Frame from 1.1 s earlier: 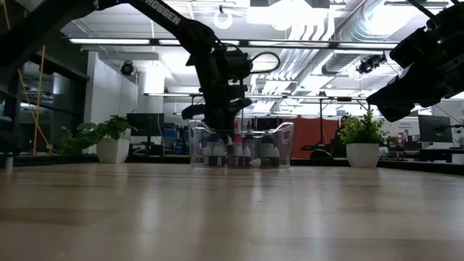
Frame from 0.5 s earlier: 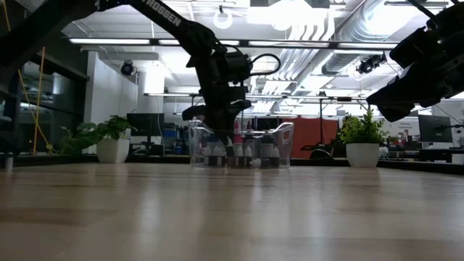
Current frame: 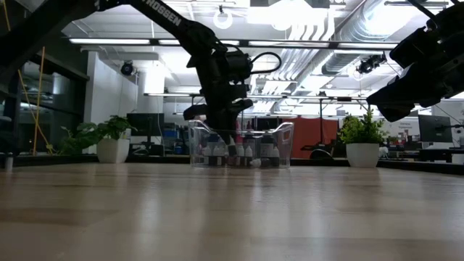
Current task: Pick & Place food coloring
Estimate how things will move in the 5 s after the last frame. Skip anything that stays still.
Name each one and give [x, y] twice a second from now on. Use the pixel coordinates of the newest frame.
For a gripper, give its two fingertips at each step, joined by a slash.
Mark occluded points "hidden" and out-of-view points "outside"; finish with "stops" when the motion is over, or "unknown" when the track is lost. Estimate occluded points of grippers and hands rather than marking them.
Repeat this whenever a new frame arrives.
small food coloring bottle with white cap: [231, 152] [230, 154] [225, 162] stops
robot's left gripper: [233, 143]/[230, 144] [233, 145]/[226, 147] [233, 145]/[225, 148] [242, 120]/[236, 123] [240, 65]/[240, 62] [207, 13]/[207, 12] [175, 21]/[175, 21] [149, 42]/[149, 42] [125, 28]/[125, 28] [114, 21]/[114, 21] [118, 42]/[118, 42]

